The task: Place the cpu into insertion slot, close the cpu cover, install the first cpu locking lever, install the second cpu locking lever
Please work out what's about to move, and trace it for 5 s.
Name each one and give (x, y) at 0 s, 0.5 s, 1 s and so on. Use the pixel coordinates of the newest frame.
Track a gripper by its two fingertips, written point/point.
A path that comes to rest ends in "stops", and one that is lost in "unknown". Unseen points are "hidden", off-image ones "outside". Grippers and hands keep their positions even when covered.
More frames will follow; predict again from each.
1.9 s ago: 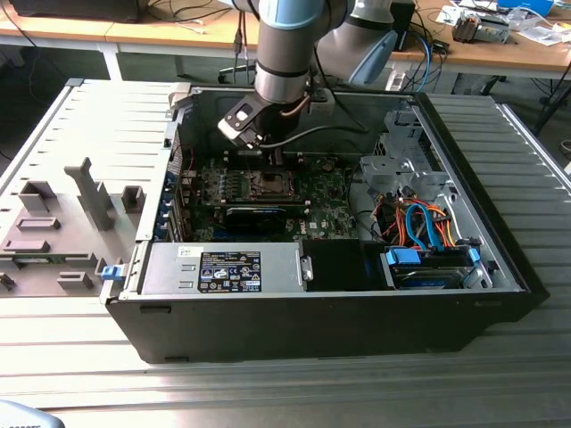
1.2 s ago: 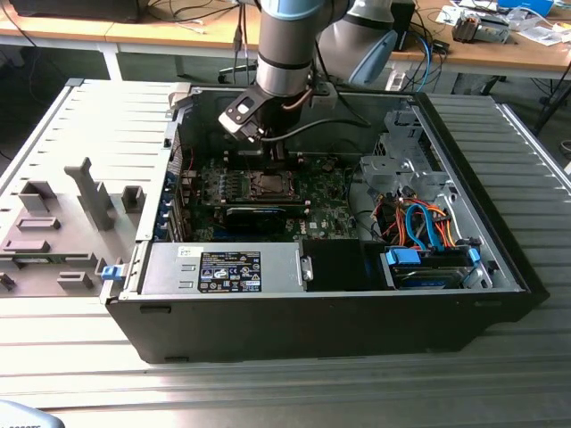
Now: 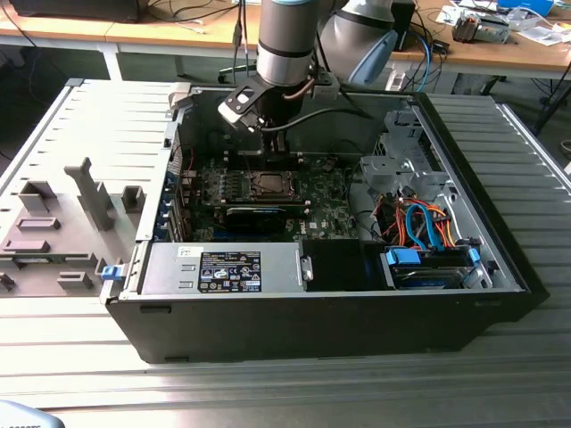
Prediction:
gripper: (270, 168)/(270, 168) (270, 163)/(270, 163) (270, 158)/(270, 158) (271, 154)/(271, 154) stops

